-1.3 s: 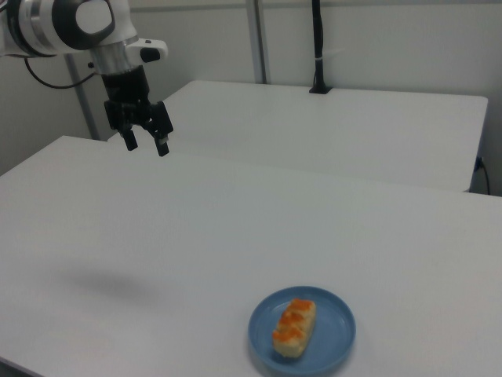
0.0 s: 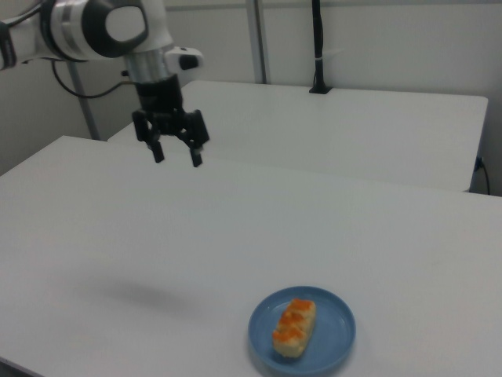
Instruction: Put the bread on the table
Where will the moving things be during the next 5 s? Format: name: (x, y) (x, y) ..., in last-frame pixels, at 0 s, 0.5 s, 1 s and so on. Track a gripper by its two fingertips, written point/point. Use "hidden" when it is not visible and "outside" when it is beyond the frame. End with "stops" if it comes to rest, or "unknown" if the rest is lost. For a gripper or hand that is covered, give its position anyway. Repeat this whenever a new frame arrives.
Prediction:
toasted bread loaf: (294, 328) (294, 328) (294, 328) (293, 328) (290, 328) (276, 308) (253, 271) (221, 265) (188, 263) (167, 261) (167, 261)
gripper: (197, 165)/(162, 162) (264, 235)/(223, 225) (301, 299)/(260, 289) (312, 319)/(274, 310) (310, 332)/(276, 324) (301, 328)/(282, 324) (267, 277)/(249, 275) (198, 258)/(182, 257) (181, 253)/(153, 253) (181, 210)/(151, 209) (168, 160)/(138, 158)

